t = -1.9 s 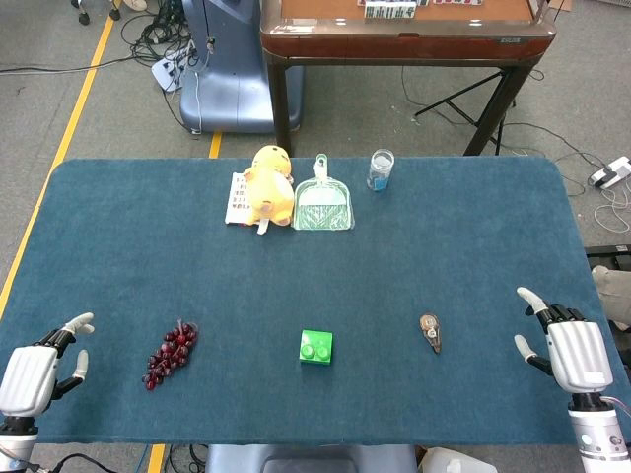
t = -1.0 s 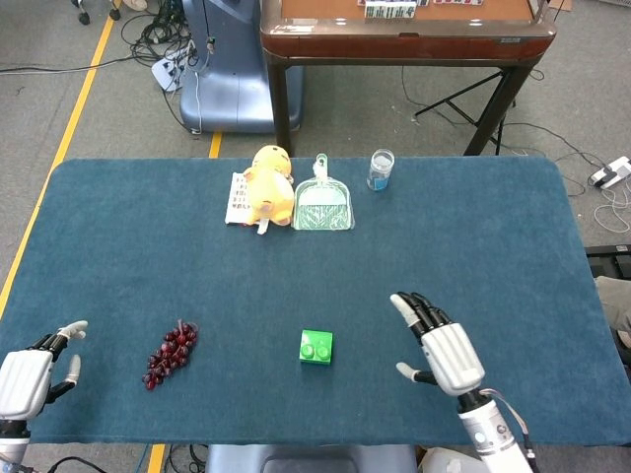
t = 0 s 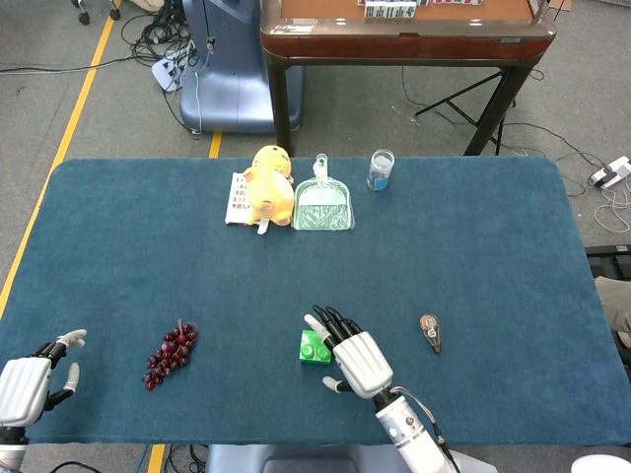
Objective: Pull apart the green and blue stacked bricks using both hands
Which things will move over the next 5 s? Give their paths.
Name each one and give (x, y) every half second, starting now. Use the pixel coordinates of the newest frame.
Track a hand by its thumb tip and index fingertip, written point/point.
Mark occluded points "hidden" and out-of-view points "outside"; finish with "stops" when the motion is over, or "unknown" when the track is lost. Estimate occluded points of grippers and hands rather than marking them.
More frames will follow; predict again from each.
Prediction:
green toy brick: (317, 347) (317, 347) (318, 341) (318, 338) (318, 338) (318, 339) (318, 338) (328, 316) (354, 291) (356, 278) (322, 288)
blue toy brick: hidden hidden (318, 343) (318, 341) (318, 342) (318, 342) (318, 341) (327, 319) (350, 294) (347, 281) (321, 291)
left robot hand: (76, 366)/(85, 332) (77, 368)/(87, 335) (79, 367)/(89, 334) (85, 367)/(96, 335) (87, 369)/(98, 337) (91, 370)/(102, 338) (93, 371)/(104, 339) (117, 371)/(115, 324) (171, 338)/(172, 292) (250, 337)/(256, 280) (282, 347)/(287, 283)
right robot hand: (324, 379)/(306, 316) (322, 371)/(304, 310) (333, 355)/(318, 293) (333, 348)/(315, 293) (331, 352)/(312, 305) (329, 355)/(313, 316) (326, 354)/(314, 318) (334, 335)/(326, 297) (357, 310)/(354, 269) (357, 301)/(356, 255) (323, 310)/(322, 265)

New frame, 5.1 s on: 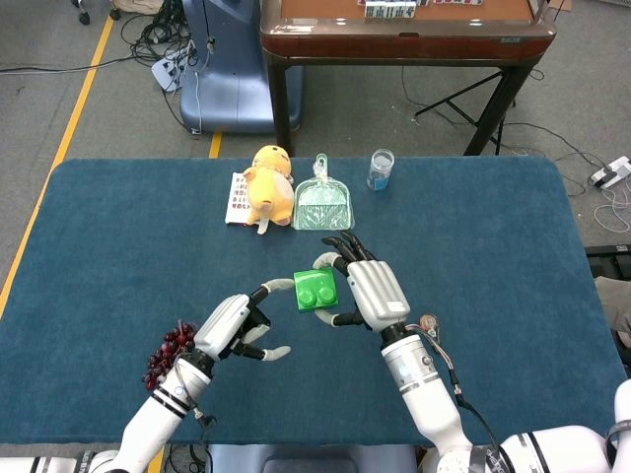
green toy brick: (315, 290) (299, 299) (286, 304) (284, 304) (284, 305) (289, 300) (325, 295) (360, 312) (378, 316) (376, 294) (376, 294)
blue toy brick: (315, 293) (311, 299) (298, 304) (293, 306) (287, 308) (284, 309) (287, 320) (316, 332) (356, 341) (359, 336) (355, 327)
left robot hand: (289, 349)/(293, 284) (286, 337)/(283, 274) (292, 335)/(288, 277) (289, 334)/(283, 281) (286, 332)/(279, 284) (285, 330)/(272, 286) (287, 340)/(282, 299) (283, 342)/(279, 290) (236, 336)/(223, 267) (158, 344)/(140, 277) (98, 367)/(79, 305)
right robot hand: (317, 311)/(315, 267) (301, 321)/(297, 277) (288, 327)/(286, 282) (286, 327)/(284, 283) (286, 327)/(284, 283) (291, 322)/(289, 279) (324, 316)/(325, 276) (354, 318)/(358, 267) (387, 321)/(394, 248) (441, 330)/(448, 259) (485, 343)/(496, 279)

